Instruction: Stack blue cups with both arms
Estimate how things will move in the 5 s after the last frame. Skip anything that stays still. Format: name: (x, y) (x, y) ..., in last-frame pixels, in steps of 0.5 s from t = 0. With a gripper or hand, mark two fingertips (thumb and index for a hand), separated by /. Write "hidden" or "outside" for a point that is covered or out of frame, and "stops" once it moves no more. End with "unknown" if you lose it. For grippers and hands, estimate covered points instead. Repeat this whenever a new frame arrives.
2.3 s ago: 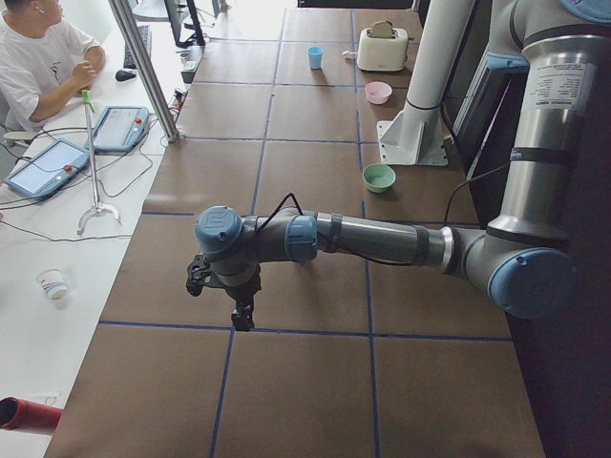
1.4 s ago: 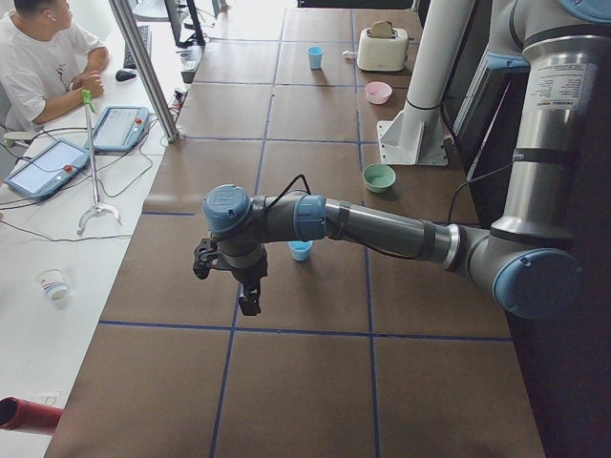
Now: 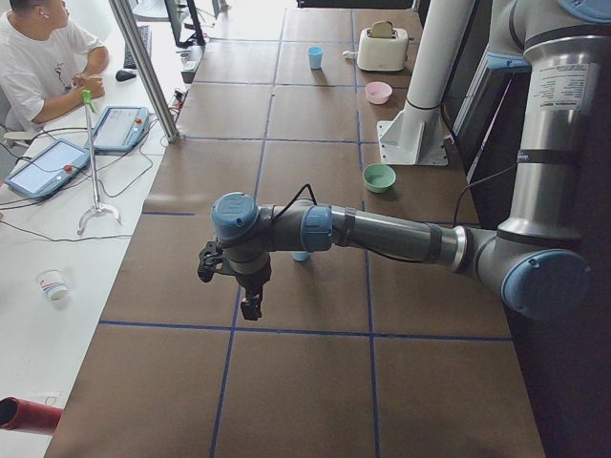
light blue cup: (300, 247) (300, 247) (300, 247) (300, 247) (300, 247) hidden hidden hidden hidden hidden (296, 131)
robot's left gripper: (259, 316)/(266, 282) (260, 309)/(268, 276) (267, 282)/(275, 253) (288, 273)/(292, 247) (299, 270)/(303, 245) (304, 266)/(306, 247) (294, 239)/(294, 238) (290, 166)/(290, 166) (296, 138)/(296, 138) (299, 139)/(299, 138) (295, 134)/(295, 123)
robot's right gripper: (302, 9)/(298, 2) (302, 9)/(298, 3) (302, 11)/(298, 5) (302, 13)/(298, 7) (303, 13)/(298, 8) (303, 14)/(299, 8) (303, 15)/(299, 9) (304, 15)/(299, 10) (304, 16)/(299, 10) (304, 17)/(299, 11) (302, 22)/(299, 16)

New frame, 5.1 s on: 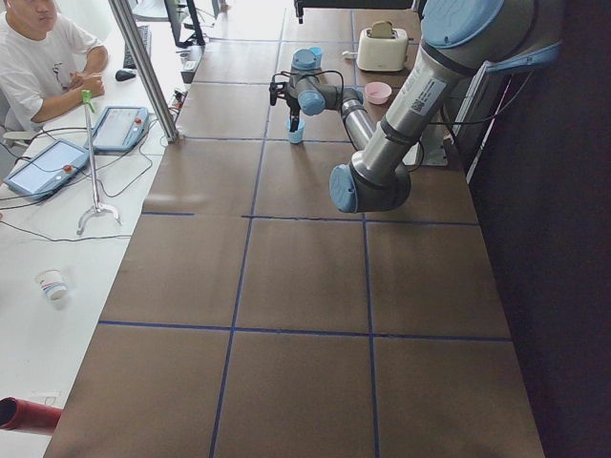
light blue cup: (315, 57) (315, 57) (315, 57) (315, 57) (312, 57) (302, 57) hidden hidden hidden hidden hidden
robot's left gripper: (293, 131)/(292, 117) (279, 128)/(278, 109) (277, 128)/(276, 108) (277, 127)/(276, 108) (279, 128)/(278, 108) (271, 131)/(270, 110) (267, 140)/(267, 119) (267, 144)/(266, 124) stops
robot's right gripper: (301, 24)/(298, 18) (308, 39)/(307, 34) (313, 46)/(312, 40) (316, 54)/(315, 47) (316, 56)/(316, 54) (307, 57)/(307, 57) (292, 65)/(292, 65) (297, 89)/(297, 88) (294, 105)/(294, 104) (293, 110)/(293, 110) (293, 110)/(293, 110)

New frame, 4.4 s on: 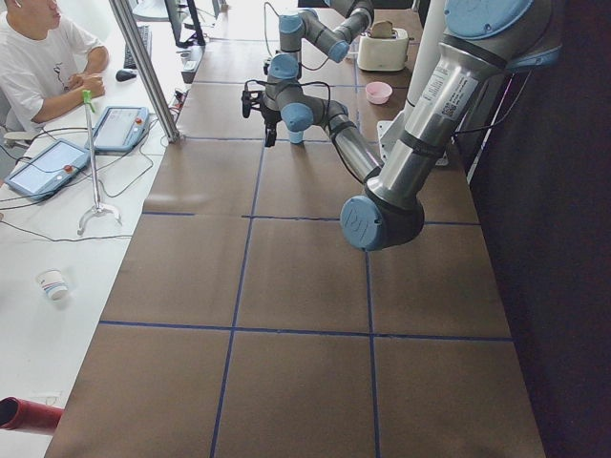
hand on the left: (95, 79)/(103, 88) (95, 79)/(103, 88) (95, 79)/(103, 88) (95, 79)/(103, 88) (95, 79)/(103, 88) (95, 79)/(103, 88) (95, 79)/(103, 88) (95, 79)/(103, 88) (93, 73)/(101, 81) (91, 65)/(99, 73) (79, 53)/(87, 56)
robot's left gripper: (268, 147)/(267, 126) (267, 147)/(267, 126) (268, 147)/(267, 126) (267, 146)/(267, 125) (263, 169)/(266, 148) (237, 234)/(249, 210) (208, 300)/(225, 271) (196, 318)/(210, 284) (205, 313)/(221, 282) (211, 315)/(227, 284) (219, 321)/(234, 290)
robot's right gripper: (292, 110)/(293, 110) (293, 110)/(293, 110) (293, 110)/(294, 110) (294, 109)/(297, 102) (290, 81)/(294, 72) (282, 40)/(283, 31) (283, 15)/(282, 7) stops

